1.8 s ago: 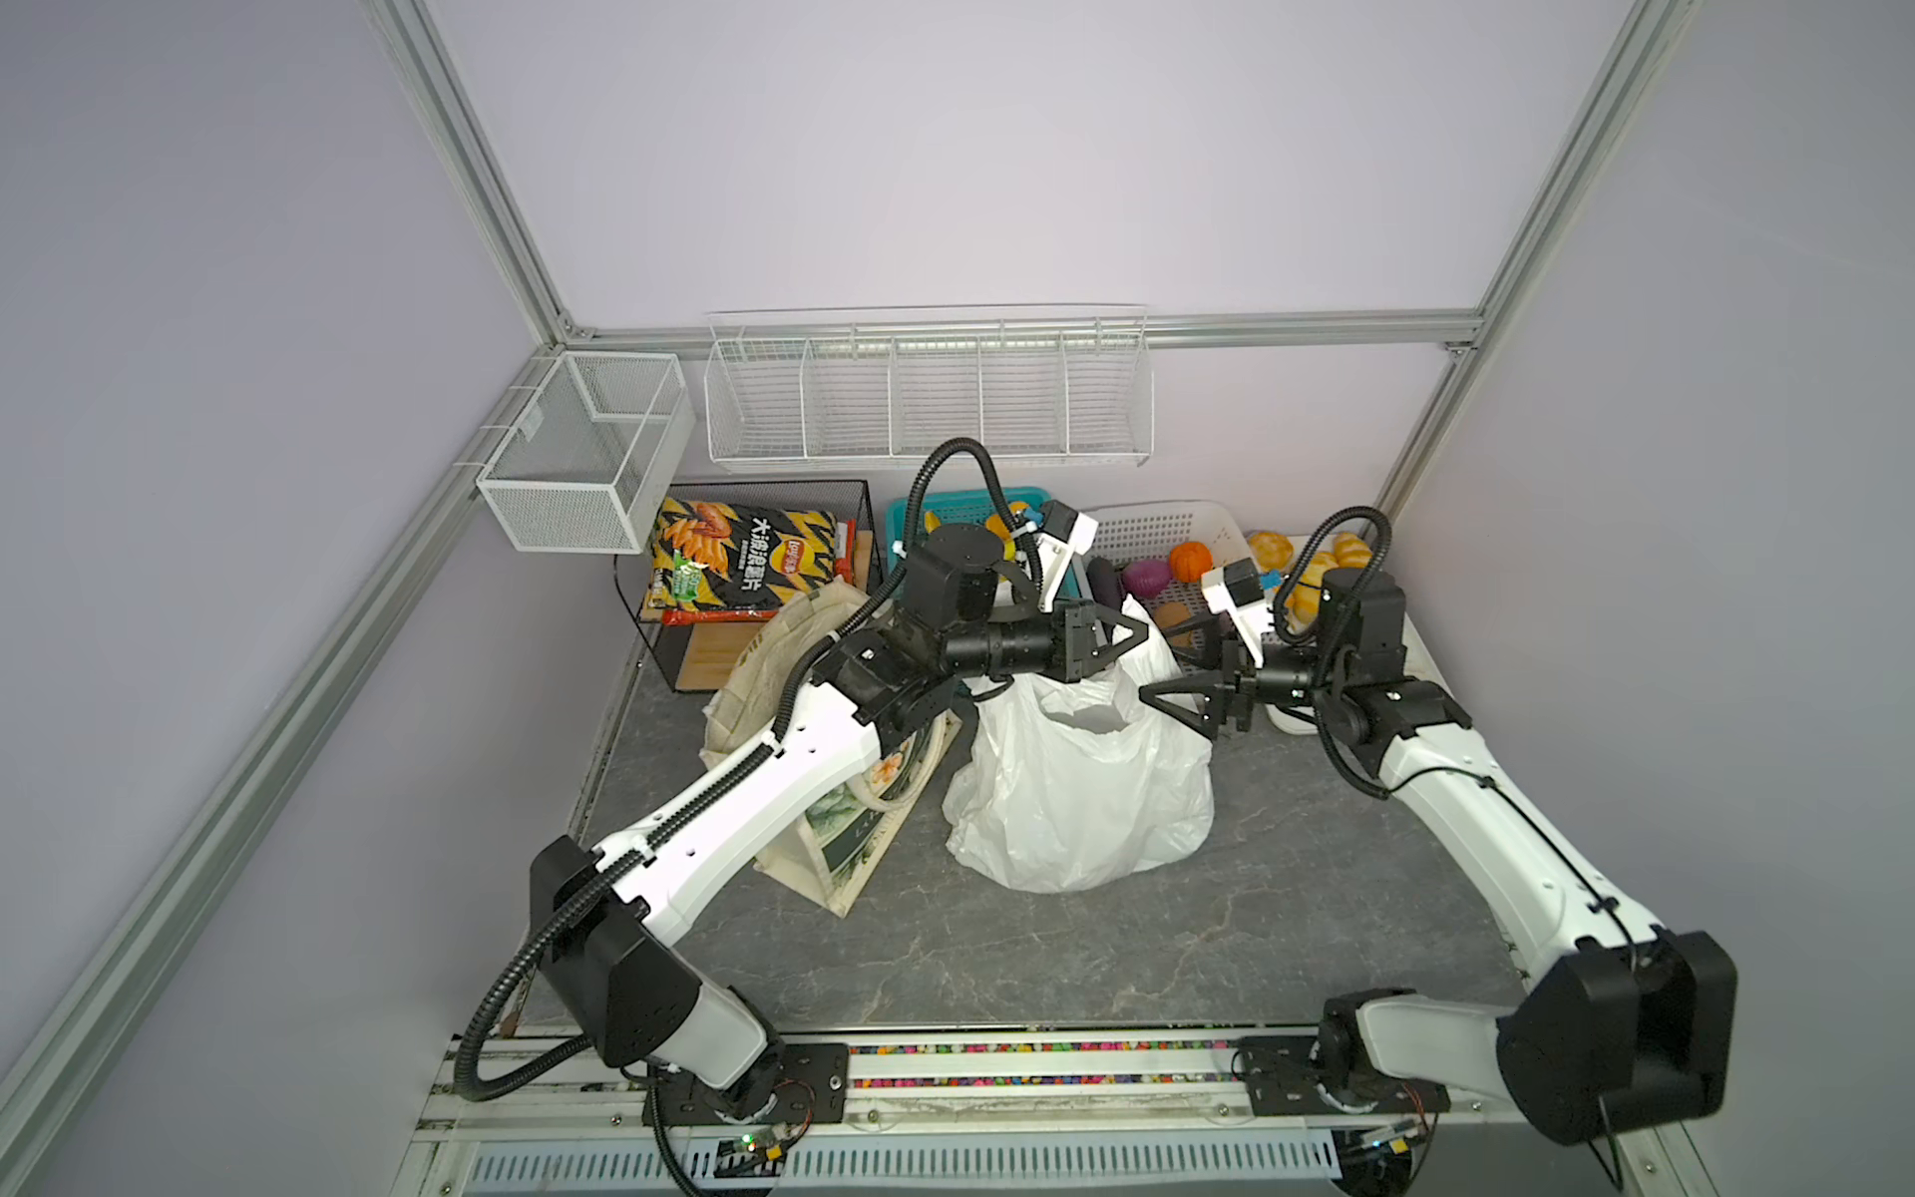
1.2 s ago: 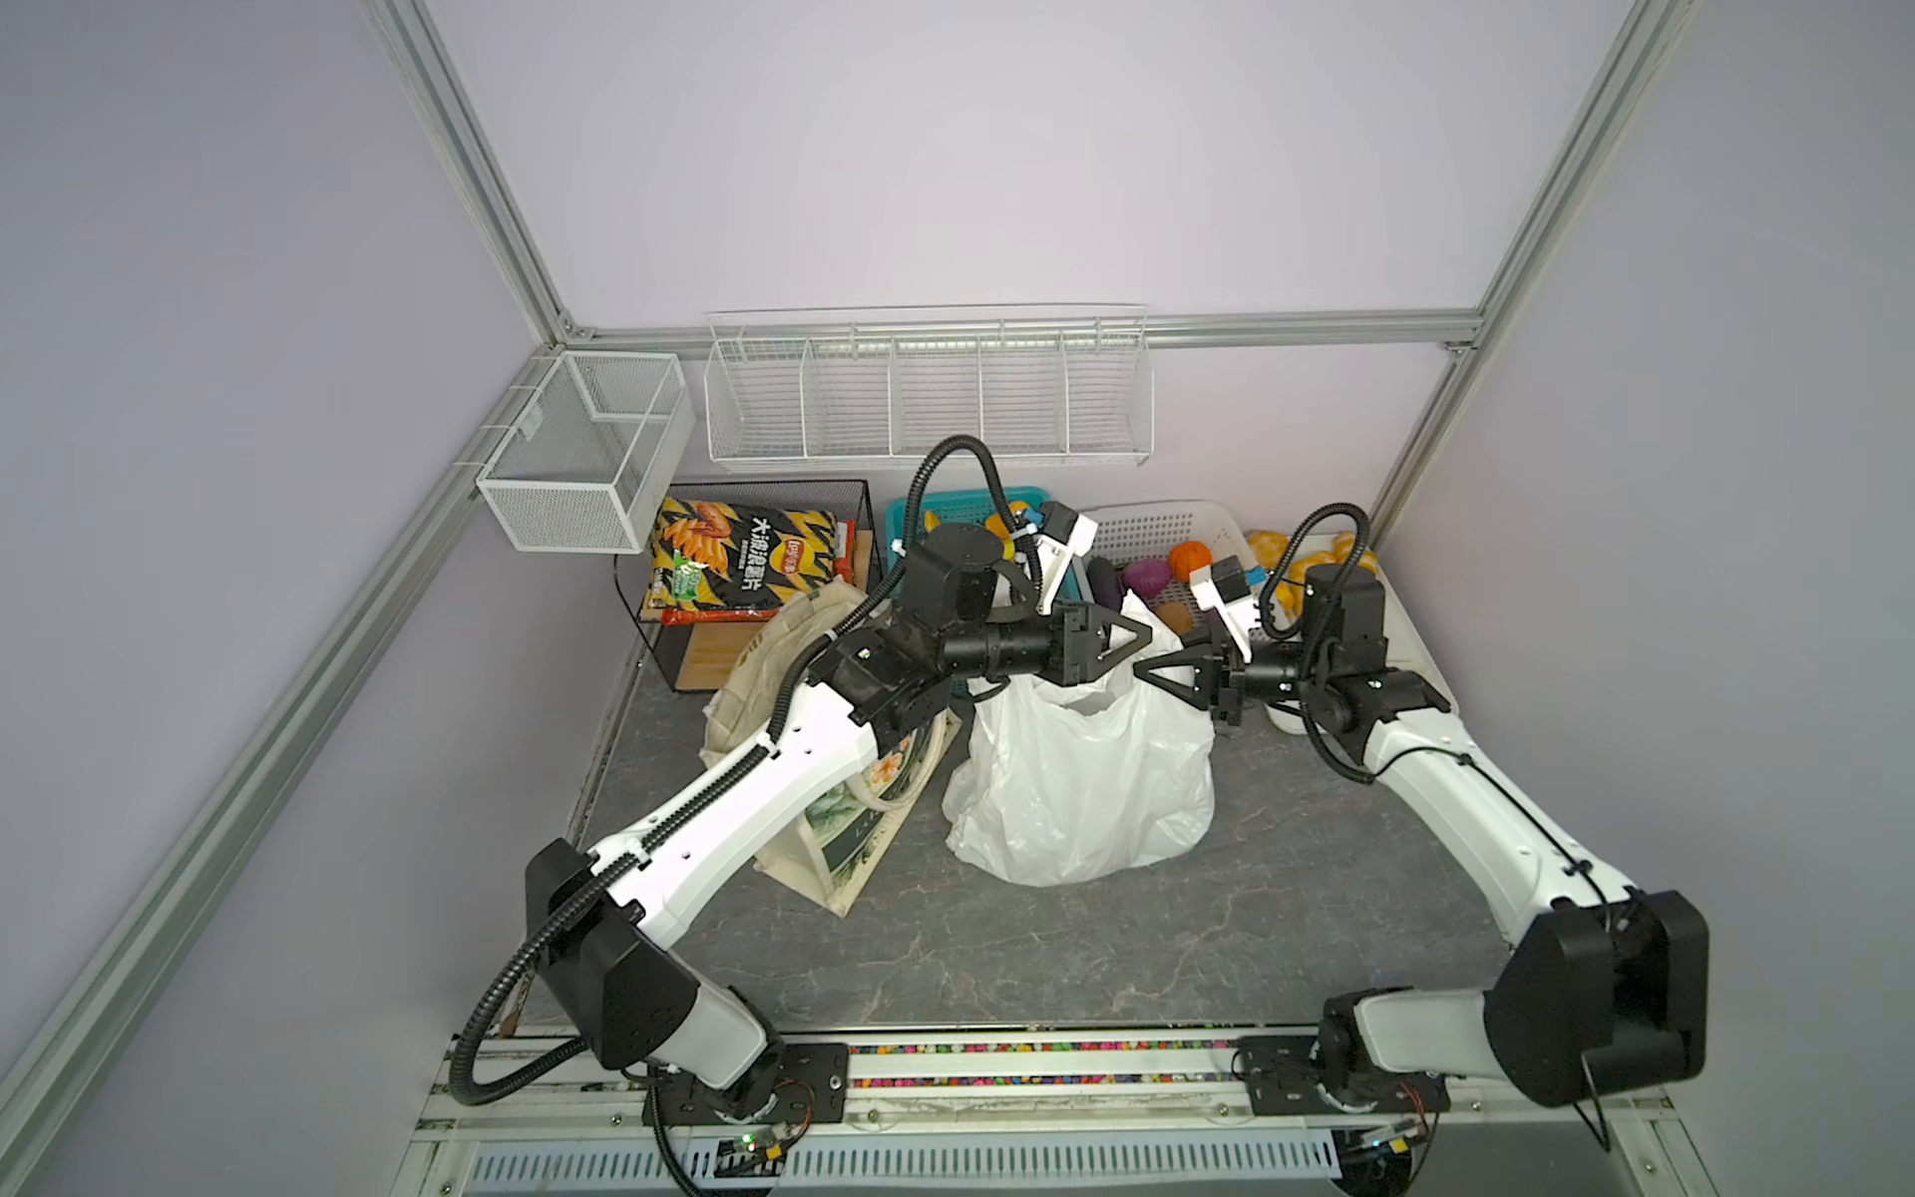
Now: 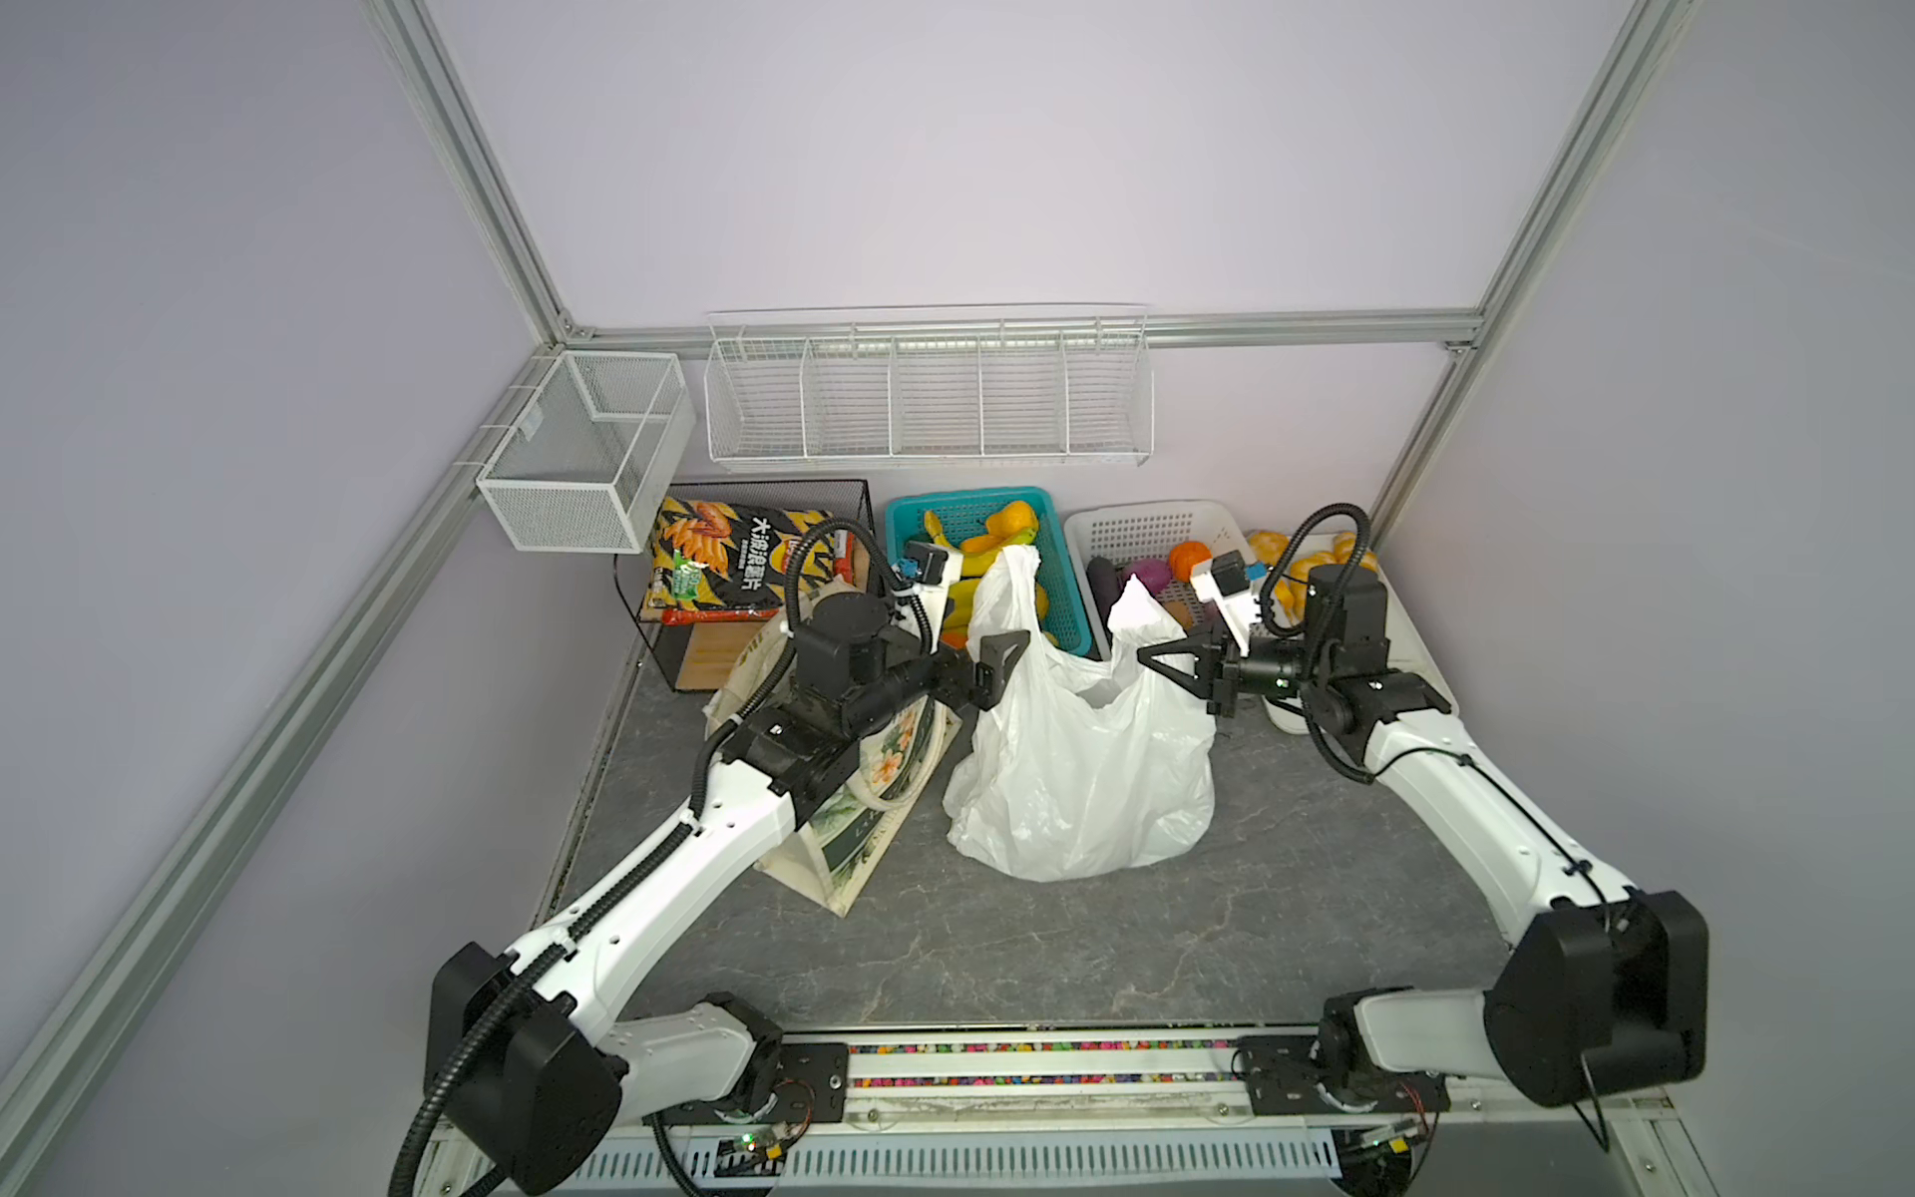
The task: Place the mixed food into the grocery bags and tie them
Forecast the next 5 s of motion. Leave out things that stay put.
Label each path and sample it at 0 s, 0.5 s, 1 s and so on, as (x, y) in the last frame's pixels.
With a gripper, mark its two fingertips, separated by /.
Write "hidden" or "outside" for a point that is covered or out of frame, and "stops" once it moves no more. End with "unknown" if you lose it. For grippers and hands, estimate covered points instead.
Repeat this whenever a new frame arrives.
white plastic bag: (1074, 748) (1076, 748) (1081, 754) (1087, 762) (1088, 767) (1086, 769) (1086, 769) (1086, 771) stops
robot's left gripper: (954, 604)/(1025, 637) (989, 606)/(1049, 643) (1027, 633)/(1032, 638) (1064, 661)/(1066, 665) (1086, 667)/(1087, 671) (1103, 661)/(1104, 665) (1114, 663)/(1115, 667) (1125, 669)/(1126, 673) (1125, 675)/(1125, 679) (1097, 658)/(1106, 684) (1084, 597)/(1113, 665)

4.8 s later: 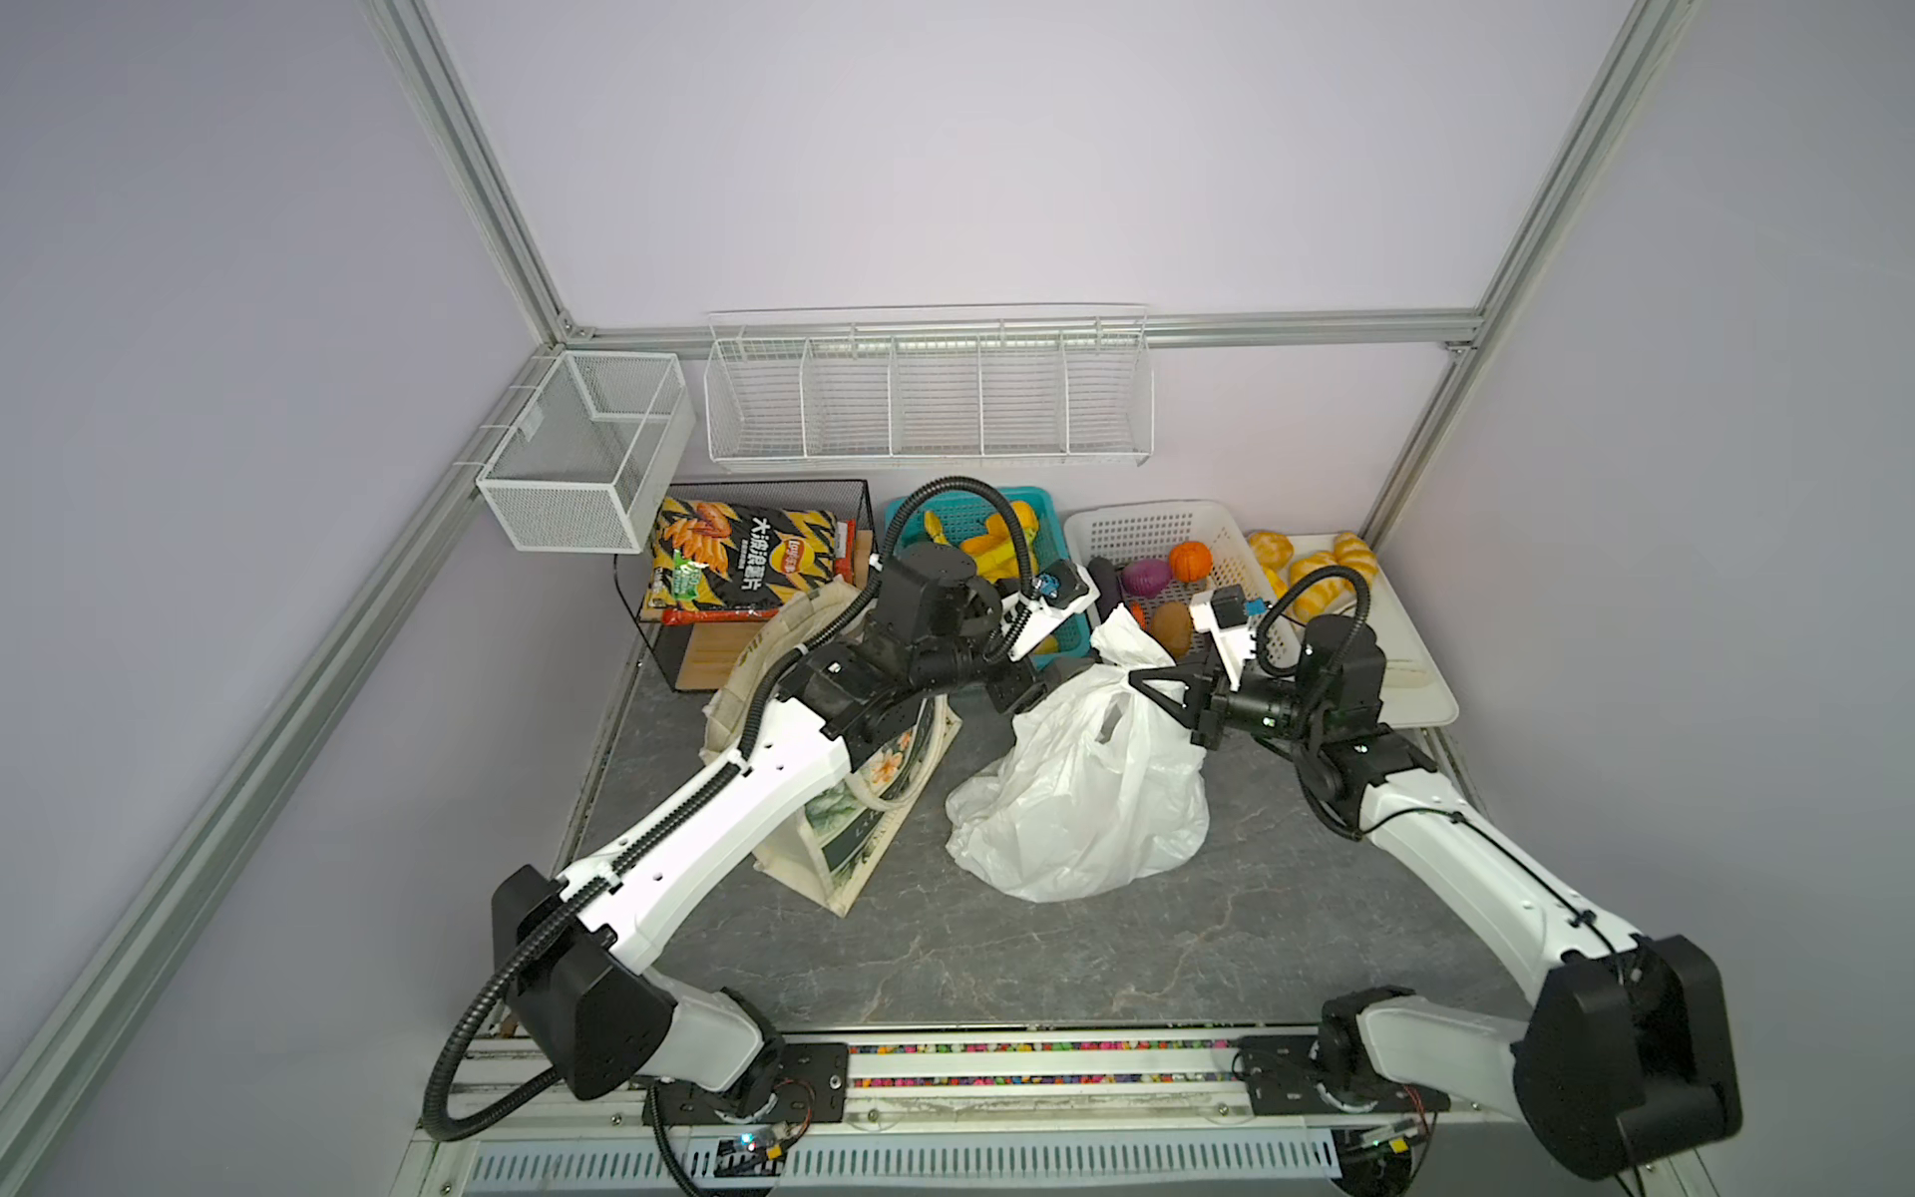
robot's left gripper: (1061, 609)/(1090, 666) (1111, 608)/(1124, 643) (1104, 630)/(1121, 675) (1104, 638)/(1125, 691) (1098, 697)/(1099, 701) (1113, 714)/(1115, 717) (1128, 716)/(1130, 719) (1126, 723)/(1127, 726) (1125, 726)/(1127, 729) (1124, 728)/(1126, 731) (1093, 717)/(1113, 763)
robot's right gripper: (1129, 678)/(1129, 676) (1117, 694)/(1118, 693) (1120, 694)/(1121, 693) (1121, 693)/(1122, 692) (1124, 680)/(1128, 675) (1118, 678)/(1124, 673) (1122, 680)/(1128, 675) (1121, 692)/(1135, 683) (1145, 716)/(1185, 693) (1118, 706)/(1138, 695) (1122, 703)/(1123, 702)

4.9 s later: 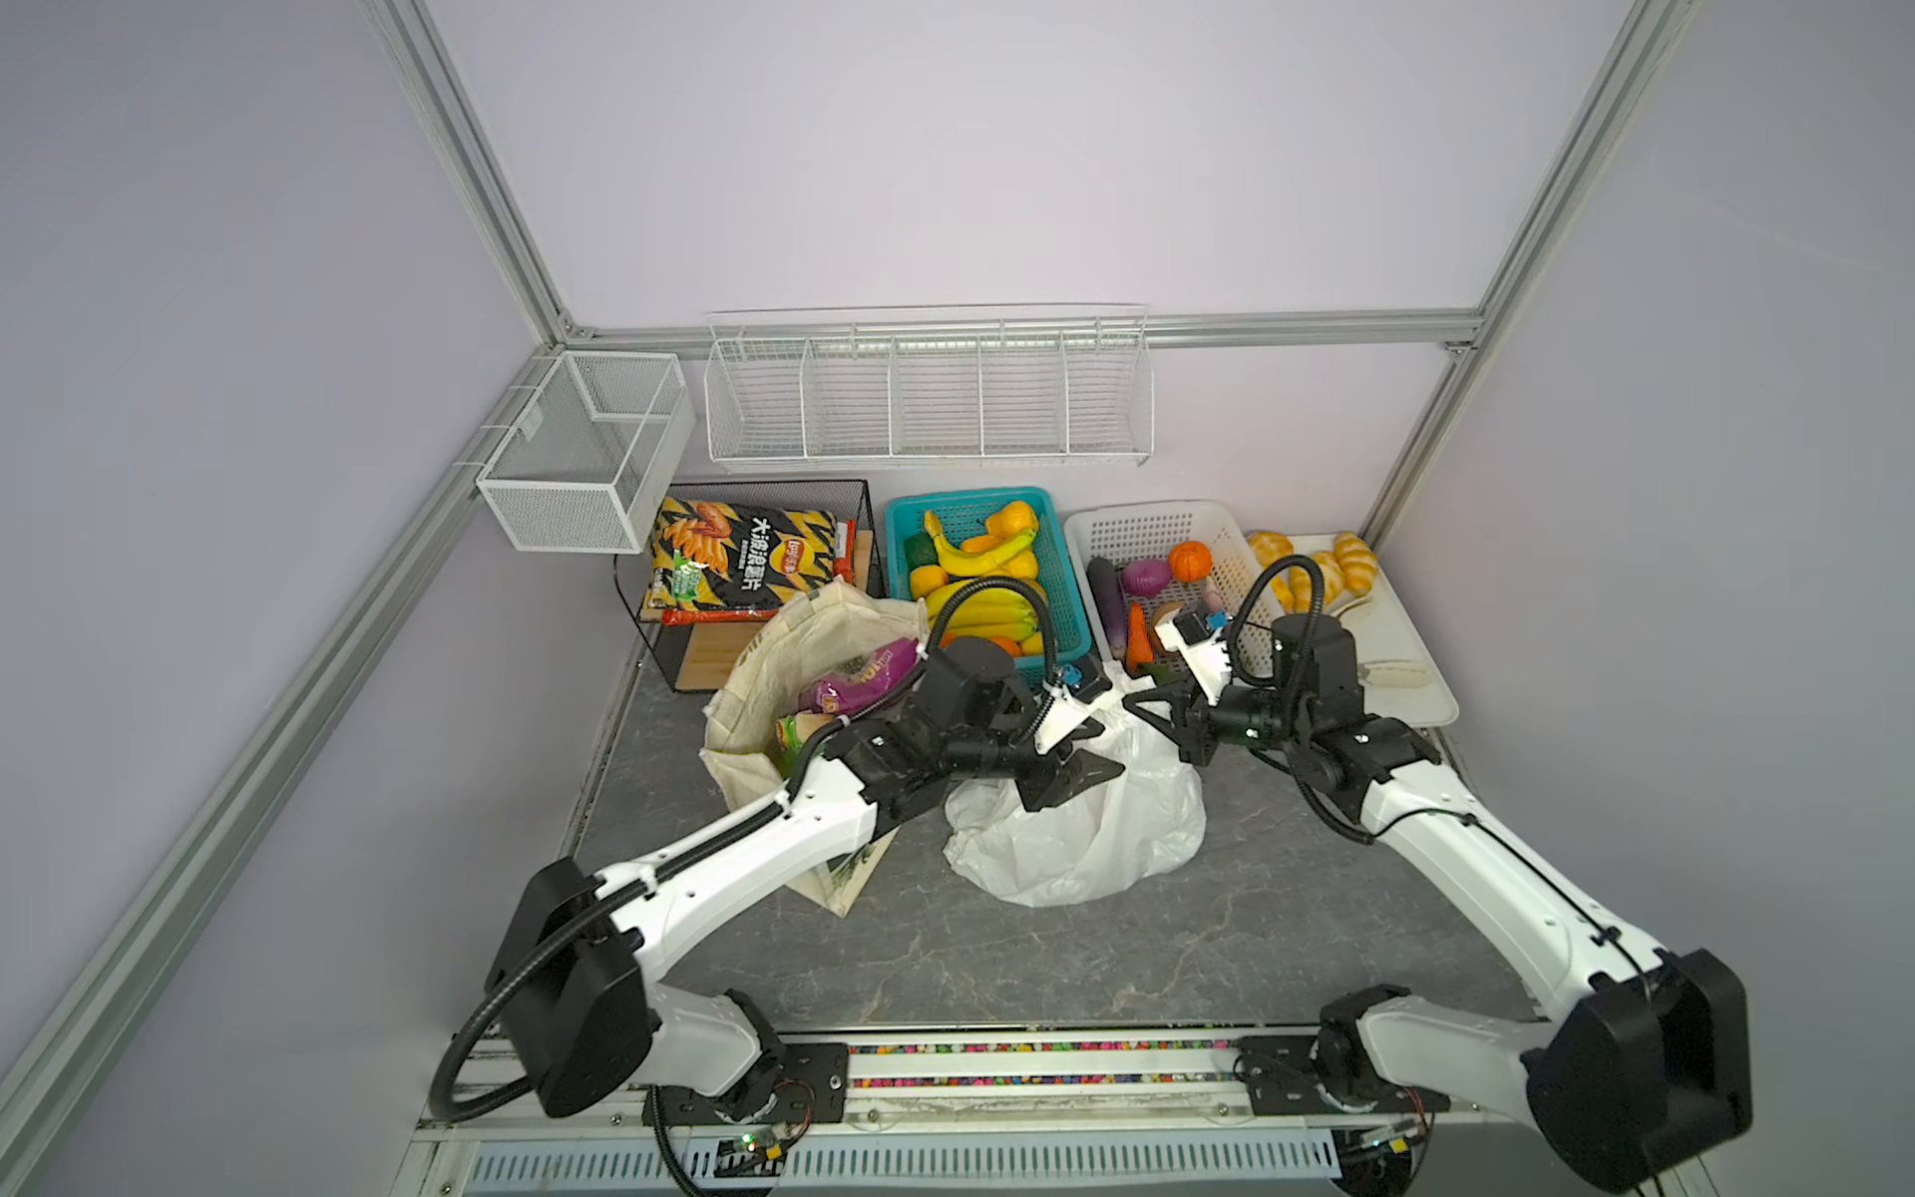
robot's left gripper: (1102, 730)/(1120, 769) (1064, 650)/(1097, 702) (1089, 698)/(1109, 735) (1098, 718)/(1099, 721) (1095, 720)/(1096, 724) (1093, 723)/(1094, 727) (1075, 713)/(1083, 733) (1073, 709)/(1075, 712) (1089, 721)/(1091, 724) (1126, 725)/(1129, 728) (1137, 727)/(1163, 751)
robot's right gripper: (1123, 702)/(1124, 701) (1117, 711)/(1118, 709) (1120, 708)/(1121, 706) (1119, 705)/(1123, 697) (1109, 739)/(1124, 702) (1102, 728)/(1107, 713) (1110, 714)/(1111, 712) (1115, 708)/(1117, 706) (1104, 697)/(1106, 695) (1103, 686)/(1105, 685) (1115, 685)/(1115, 683)

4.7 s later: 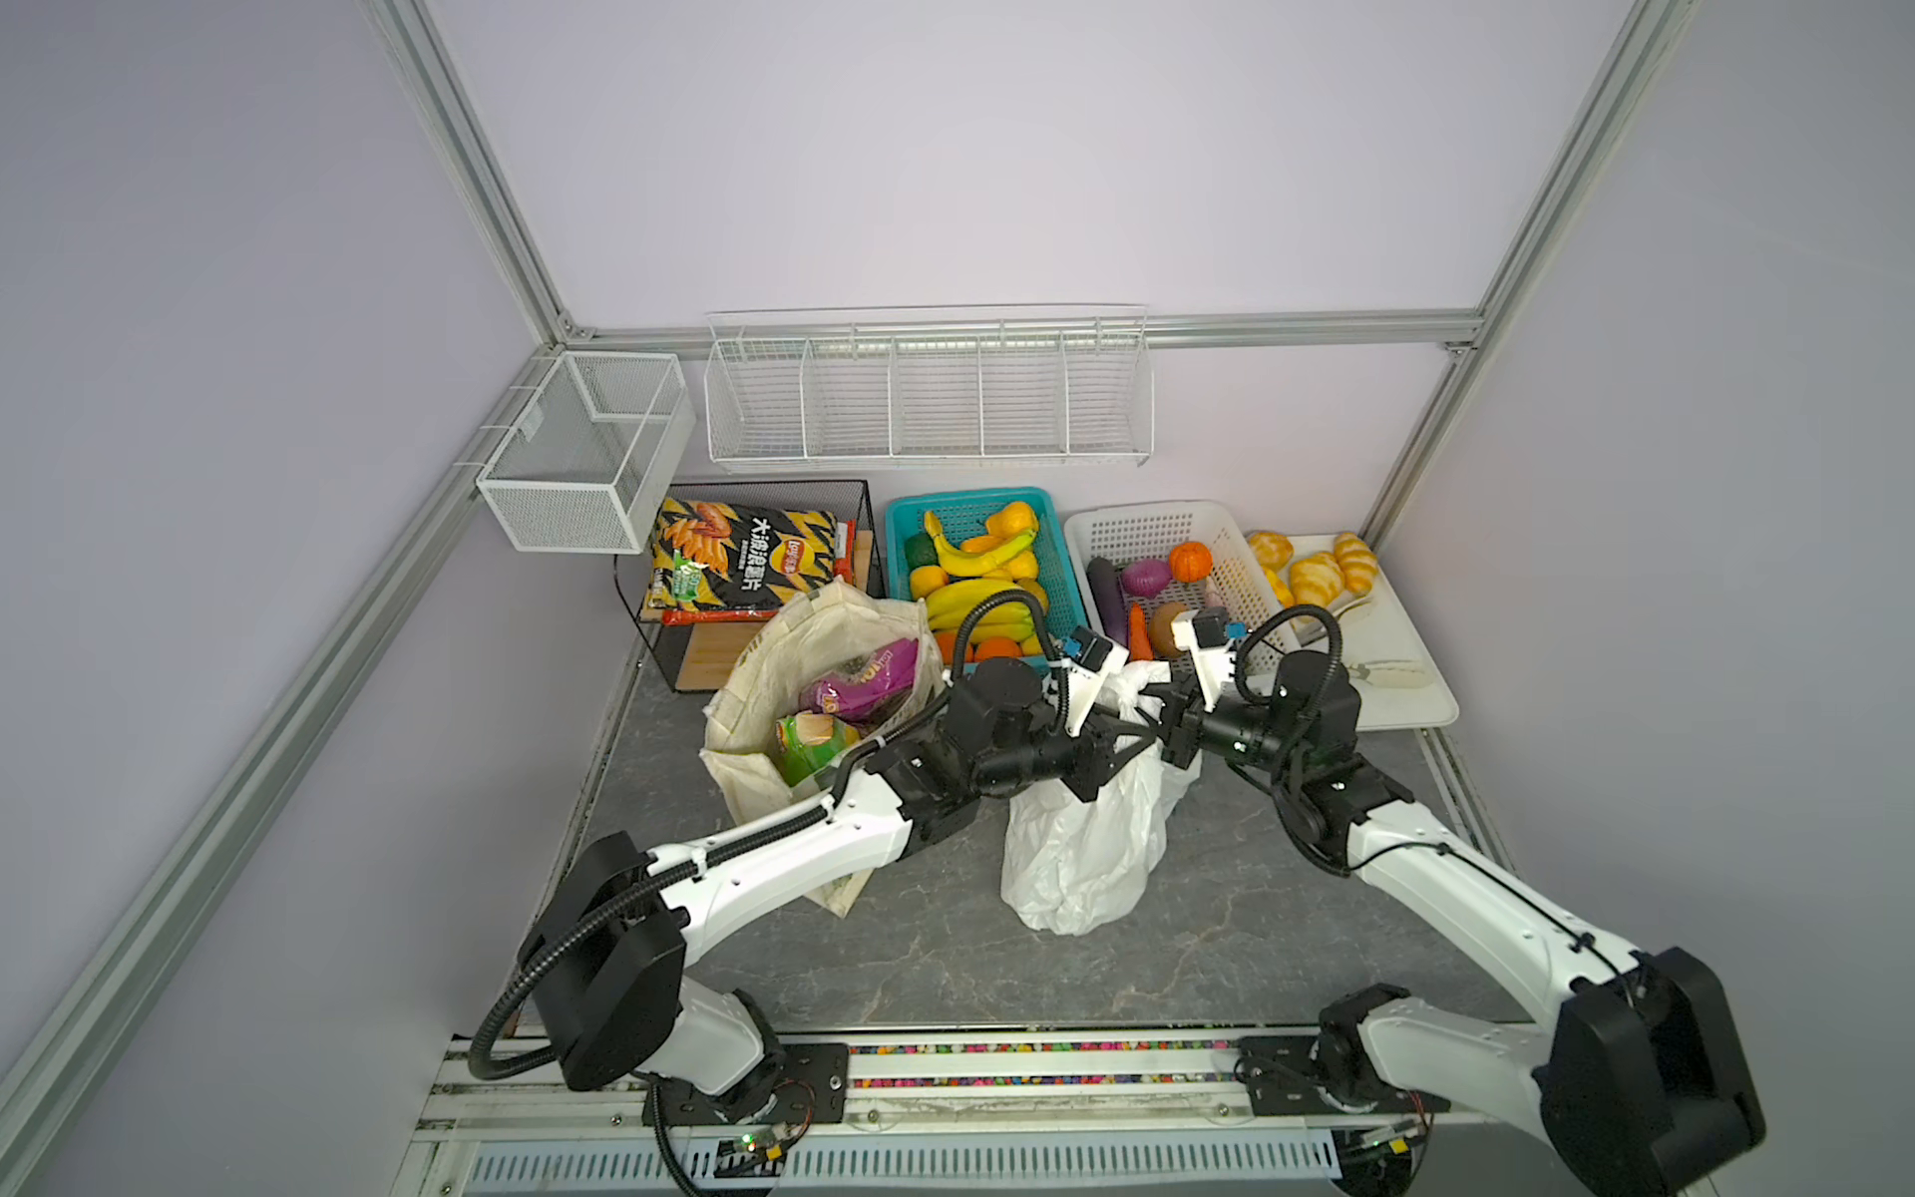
robot's left gripper: (1142, 727)/(1154, 737) (1118, 729)/(1152, 765) (1065, 717)/(1082, 734) (1115, 756)/(1122, 762) (1095, 739)/(1104, 746) (1086, 731)/(1096, 738) (1034, 706)/(1050, 717) (1075, 666)/(1088, 677) (1083, 687)/(1097, 701) (1087, 693)/(1105, 711) (1094, 703)/(1098, 707)

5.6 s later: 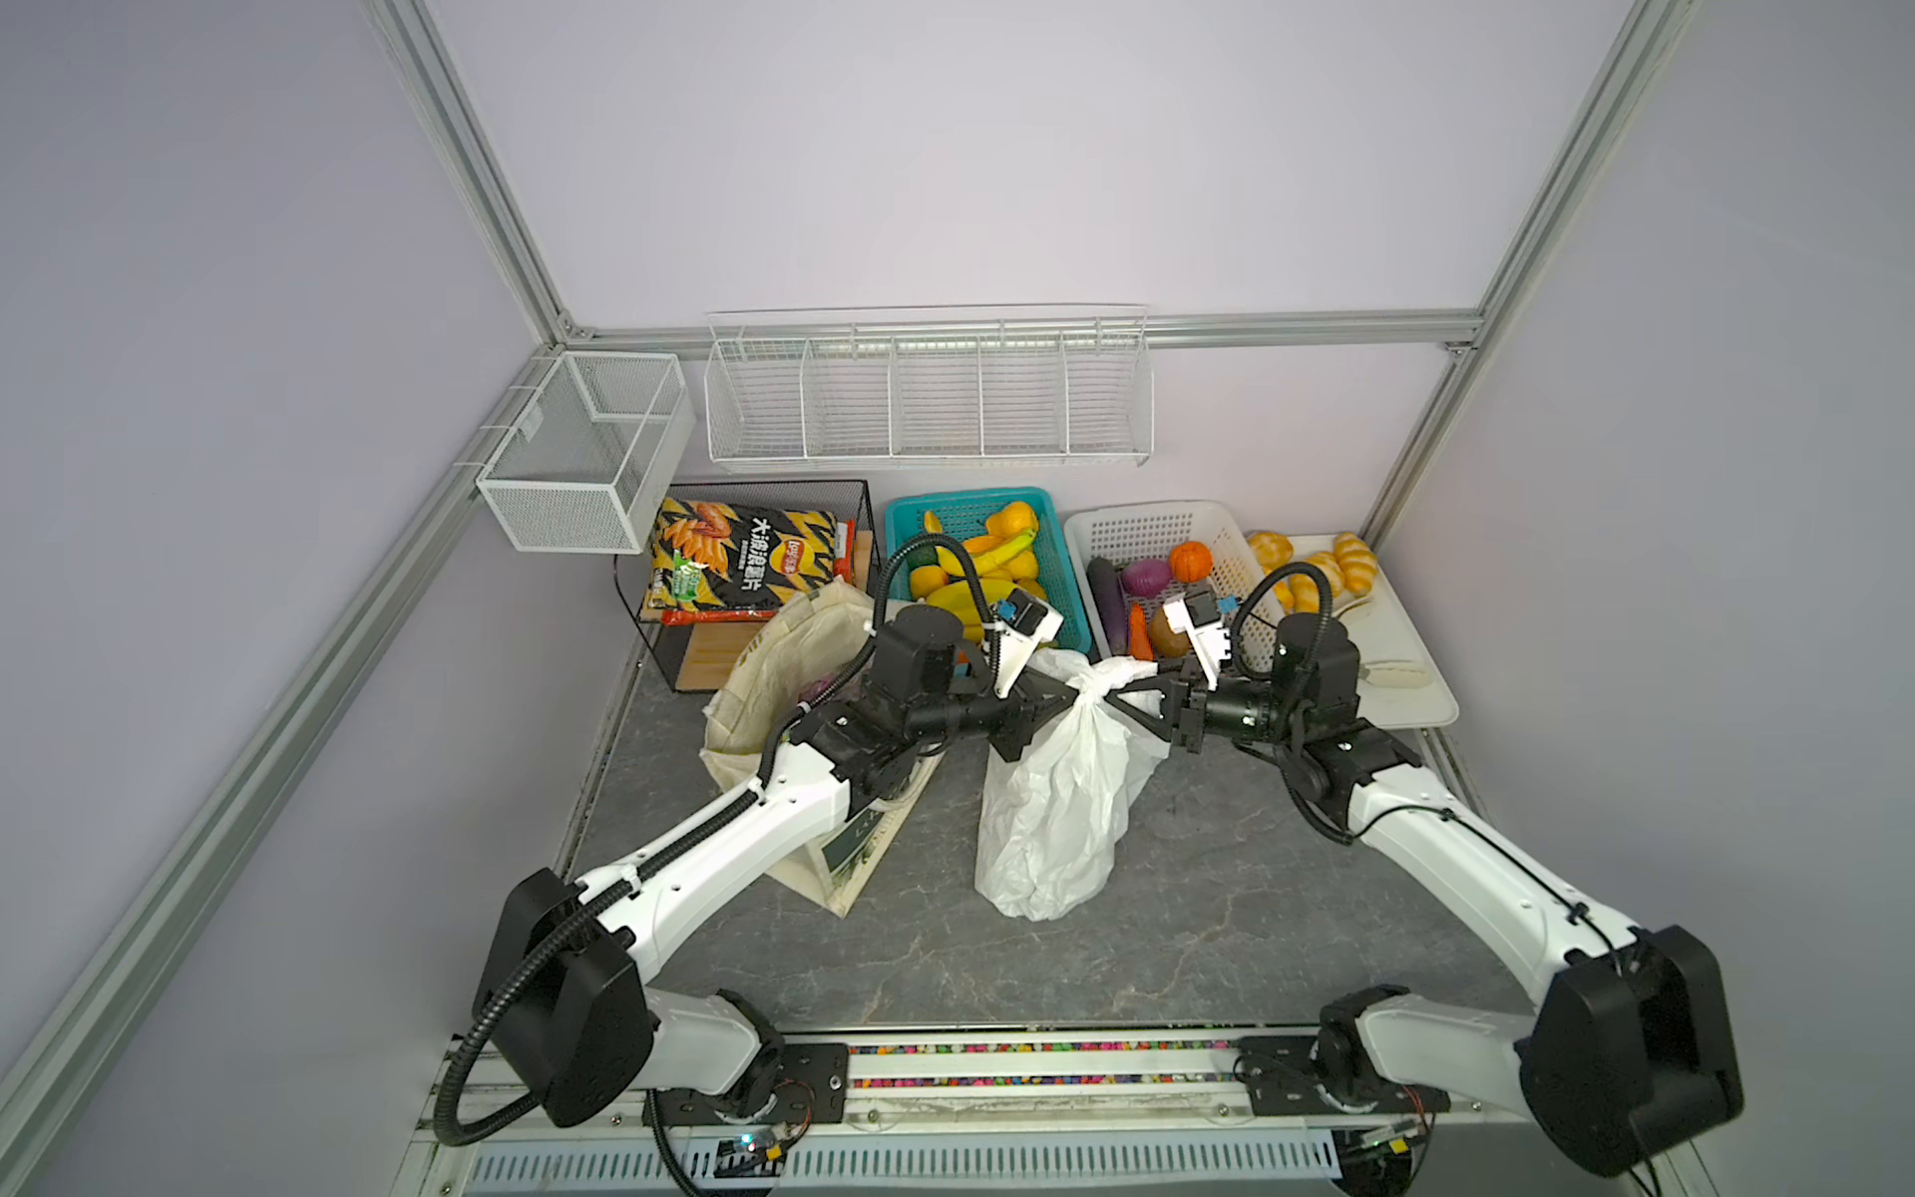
robot's left gripper: (1074, 693)/(1077, 695) (1068, 696)/(1070, 698) (1071, 695)/(1074, 698) (1072, 696)/(1075, 699) (1073, 698)/(1076, 700) (1073, 698)/(1076, 700) (1057, 681)/(1060, 683) (1048, 710)/(1050, 712) (1040, 732)/(1043, 734) (1037, 740)/(1039, 742) (1048, 727)/(1050, 728)
robot's right gripper: (1104, 693)/(1108, 686) (1132, 715)/(1153, 694) (1148, 727)/(1164, 712) (1139, 710)/(1154, 695) (1136, 698)/(1148, 684) (1146, 689)/(1147, 687) (1159, 699)/(1161, 698) (1178, 693)/(1180, 692) (1195, 693)/(1198, 692) (1185, 704)/(1196, 700) (1175, 732)/(1240, 711)

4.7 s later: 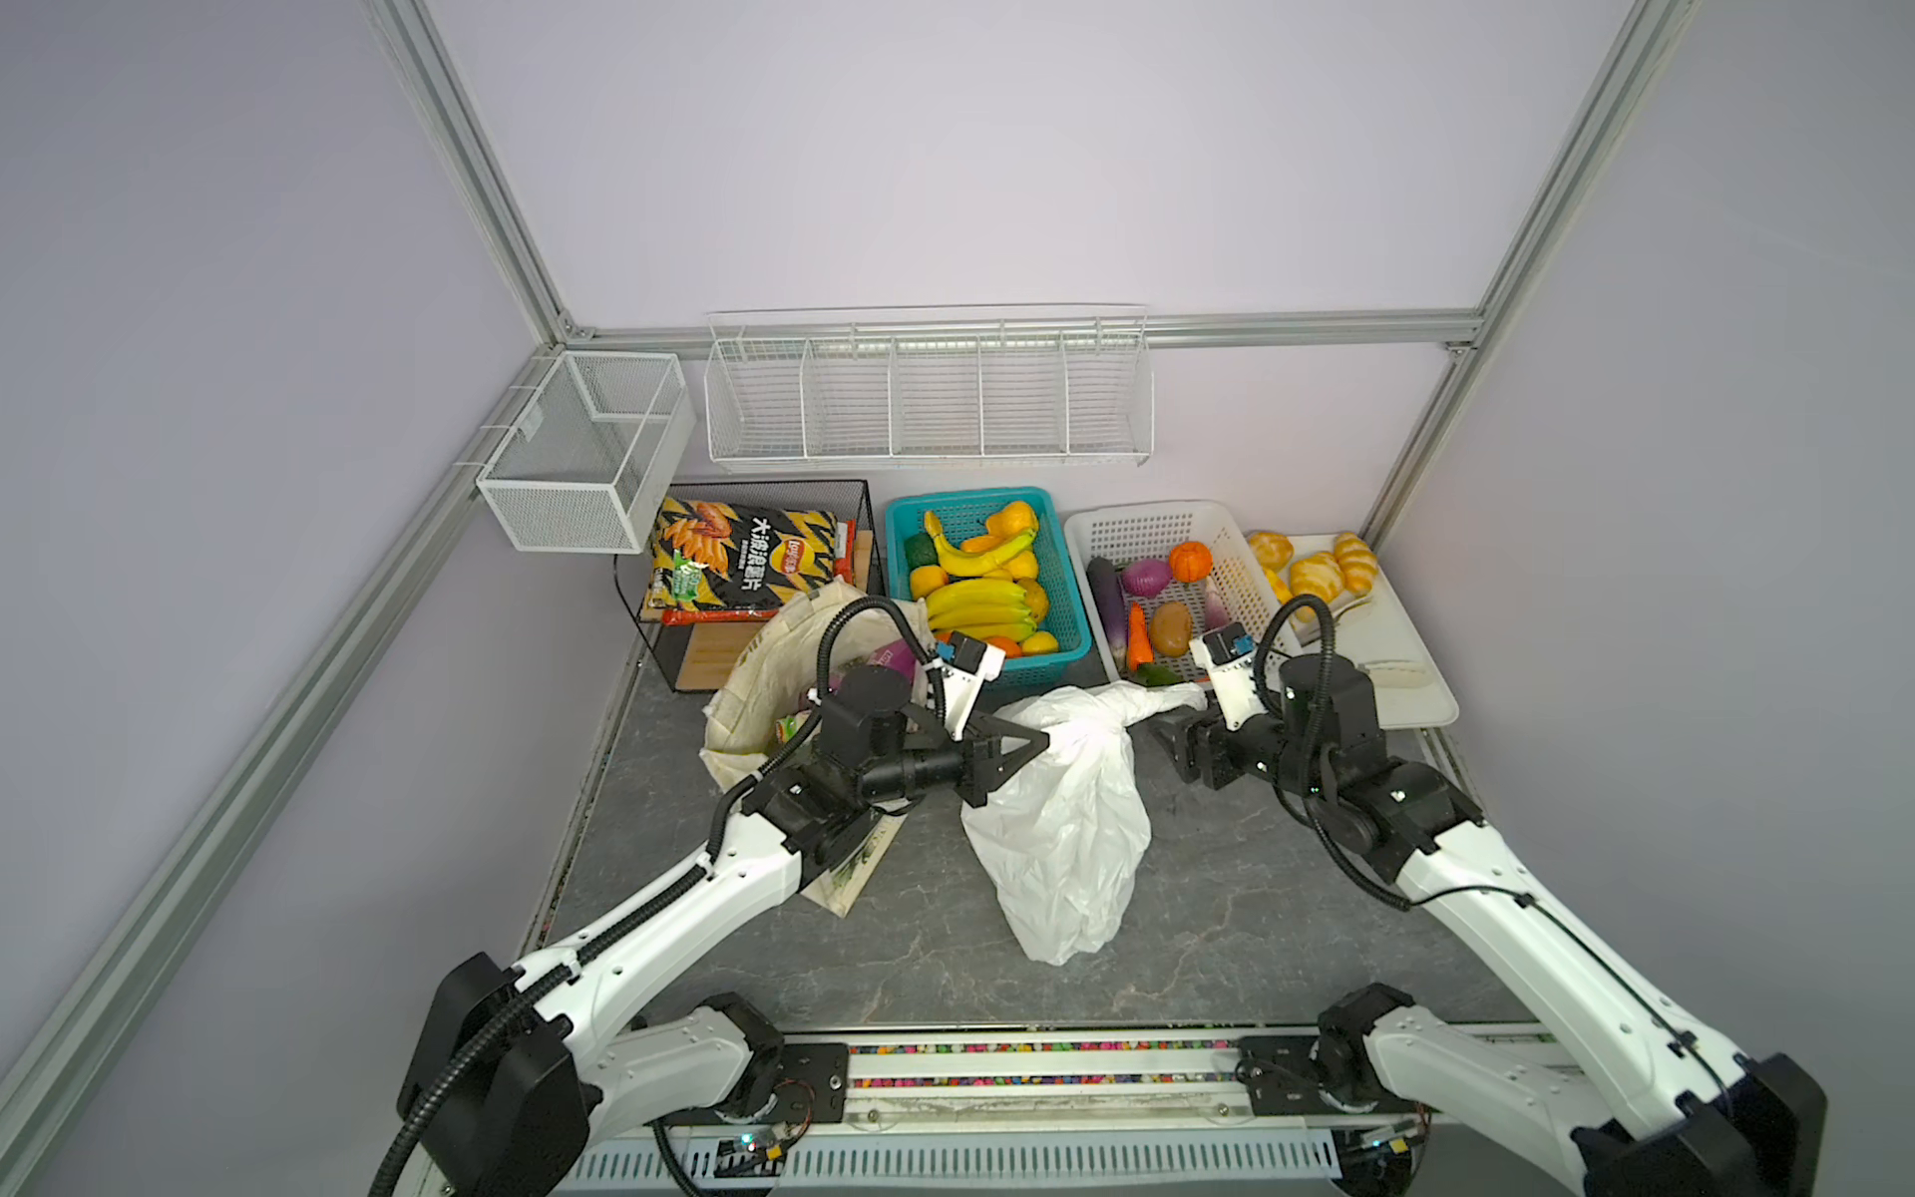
robot's right gripper: (1150, 724)/(1198, 699) (1178, 747)/(1245, 722) (1092, 755)/(1132, 734) (1095, 739)/(1108, 732) (1095, 738)/(1107, 731) (1096, 737)/(1106, 732) (1116, 733)/(1129, 727) (1144, 725)/(1147, 724) (1119, 742)/(1150, 723) (1142, 726)/(1178, 707) (1086, 816)/(1099, 799)

